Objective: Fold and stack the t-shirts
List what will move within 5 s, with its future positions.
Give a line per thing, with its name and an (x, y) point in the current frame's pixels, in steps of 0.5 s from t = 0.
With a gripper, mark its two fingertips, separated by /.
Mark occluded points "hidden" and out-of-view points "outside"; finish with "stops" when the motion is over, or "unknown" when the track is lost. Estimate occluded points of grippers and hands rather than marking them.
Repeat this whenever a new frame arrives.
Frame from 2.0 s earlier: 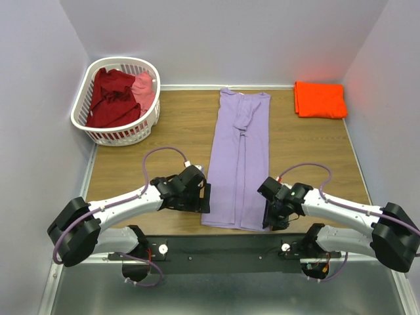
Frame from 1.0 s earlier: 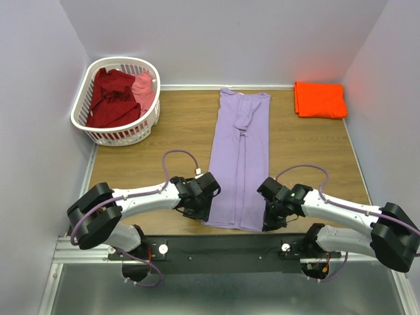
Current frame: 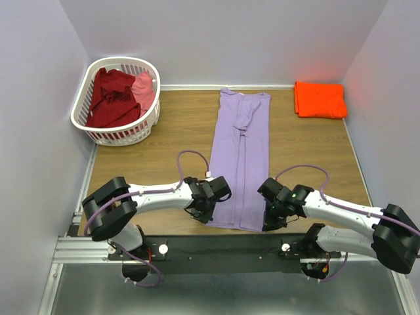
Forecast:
purple t-shirt: (240, 163) (237, 166) (237, 152) (238, 145) (238, 142) (238, 142) (238, 141) (238, 141) (238, 141) (238, 142) (236, 147)
robot's left gripper: (205, 223)/(205, 223) (208, 230)/(208, 230) (213, 170)/(213, 170) (211, 155)/(211, 155) (209, 146)/(209, 146) (210, 145)/(210, 145) (209, 146)/(210, 146) (204, 143)/(212, 143) (227, 163)/(227, 163) (228, 171)/(228, 171) (226, 178)/(226, 178)
robot's right gripper: (264, 229)/(264, 229) (262, 218)/(262, 218) (273, 171)/(273, 171) (272, 154)/(272, 154) (269, 146)/(269, 146) (270, 144)/(270, 144) (268, 146)/(268, 146) (264, 138)/(267, 139) (243, 149)/(243, 149) (240, 152)/(240, 152) (238, 129)/(238, 129)

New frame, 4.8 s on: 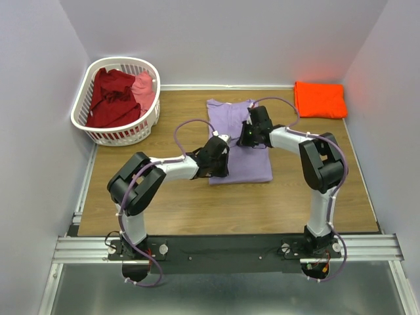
purple t-shirt: (238, 143) (233, 154) stops
robot's left gripper: (228, 174)/(228, 174) (220, 185)/(220, 185) (216, 182)/(216, 182) (209, 192)/(209, 192) (203, 182)/(207, 182) (202, 185)/(205, 185) (209, 184)/(210, 184) (210, 189)/(210, 189) (189, 169)/(204, 167) (174, 172)/(195, 171) (177, 178)/(197, 177)
robot's right gripper: (239, 143)/(239, 143) (237, 134)/(237, 134) (246, 178)/(247, 178) (257, 191)/(257, 192) (237, 188)/(238, 189) (222, 193)/(223, 194) (244, 184)/(245, 186) (252, 190)/(253, 191) (261, 166)/(267, 169) (258, 192)/(268, 194) (257, 194)/(266, 196)

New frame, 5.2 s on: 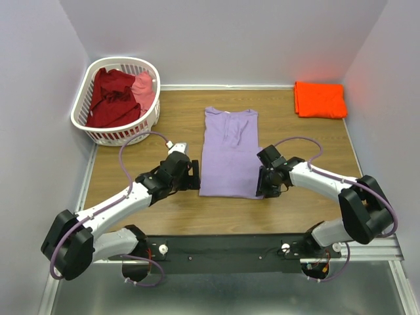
purple t-shirt: (232, 155) (232, 155) (232, 155) (232, 155) (232, 155) (229, 170) (222, 185) (220, 172) (220, 163) (218, 160) (218, 160)
robot's left gripper: (180, 181)/(199, 181) (185, 190)/(205, 192) (193, 193)/(207, 194) (196, 192)/(205, 193) (203, 193)/(207, 194) (205, 201)/(205, 201) (205, 232)/(205, 232) (200, 192)/(200, 192) (191, 168)/(191, 168) (185, 155)/(185, 155) (184, 150)/(184, 150)
robot's right gripper: (257, 195)/(265, 196) (259, 197)/(259, 197) (259, 196)/(259, 196) (259, 195)/(259, 195) (259, 196)/(259, 196) (259, 203)/(259, 203) (261, 220)/(261, 220) (258, 173)/(258, 173) (254, 148)/(254, 148) (246, 135)/(246, 135) (241, 134)/(241, 134)

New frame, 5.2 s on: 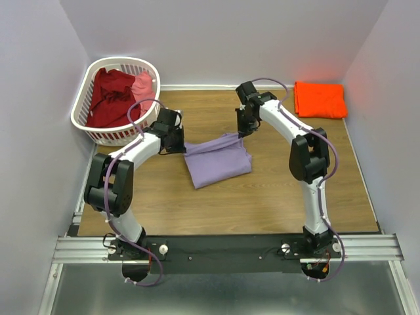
robot's left gripper: (185, 151)/(185, 151) (170, 140)/(187, 138) (185, 145)/(194, 143) (185, 138)/(192, 135) (193, 143)/(203, 142) (190, 174)/(197, 172) (199, 151)/(216, 153) (237, 164)/(248, 169) (244, 173)/(251, 177) (245, 173)/(245, 173) (244, 171)/(244, 171)
robot's right gripper: (241, 137)/(241, 137) (243, 127)/(249, 127) (226, 134)/(229, 134) (236, 130)/(237, 132) (233, 144)/(235, 147) (239, 168)/(241, 171) (255, 141)/(265, 145) (283, 146)/(297, 154) (280, 149)/(294, 158) (268, 149)/(279, 156) (241, 152)/(250, 160)

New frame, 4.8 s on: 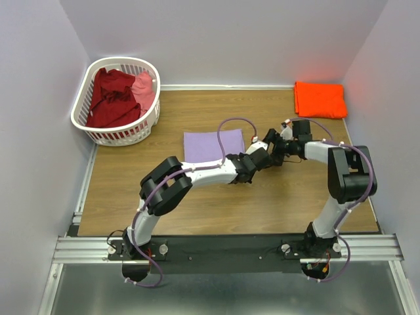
purple t-shirt: (215, 155) (218, 156) (220, 156) (231, 140) (257, 113) (281, 97) (297, 93) (299, 91) (306, 91) (312, 89) (316, 95)
robot's left gripper: (242, 174)/(242, 174) (247, 167)/(247, 167) (247, 166)/(251, 167) (202, 122)/(222, 124) (163, 142)/(181, 142) (163, 146)/(180, 146) (164, 149)/(181, 149) stops
robot's right gripper: (252, 152)/(261, 161) (231, 157)/(238, 164) (232, 166)/(232, 166) (246, 148)/(246, 148) (274, 113)/(274, 113) (296, 97)/(296, 97) (312, 92)/(312, 92) (314, 91)/(314, 91) (317, 91)/(317, 91) (326, 89)/(326, 89) (331, 101)/(331, 101)

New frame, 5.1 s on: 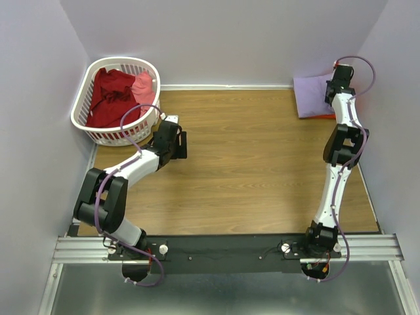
robot's left gripper: (167, 151)/(183, 151) (169, 151)/(185, 151) (169, 150)/(186, 151) (162, 133)/(180, 132) (162, 139)/(180, 138) (163, 140)/(180, 140) (163, 140)/(181, 140) (163, 140)/(181, 140) (158, 131)/(176, 130) (113, 123)/(138, 119) (103, 150)/(127, 143)
robot's right gripper: (333, 101)/(333, 101) (339, 102)/(342, 102) (349, 98)/(362, 103) (351, 77)/(368, 85) (322, 100)/(336, 105) (310, 104)/(322, 108) (318, 100)/(331, 105) (340, 106)/(351, 112) (338, 92)/(352, 101) (364, 90)/(390, 102) (347, 139)/(372, 149)

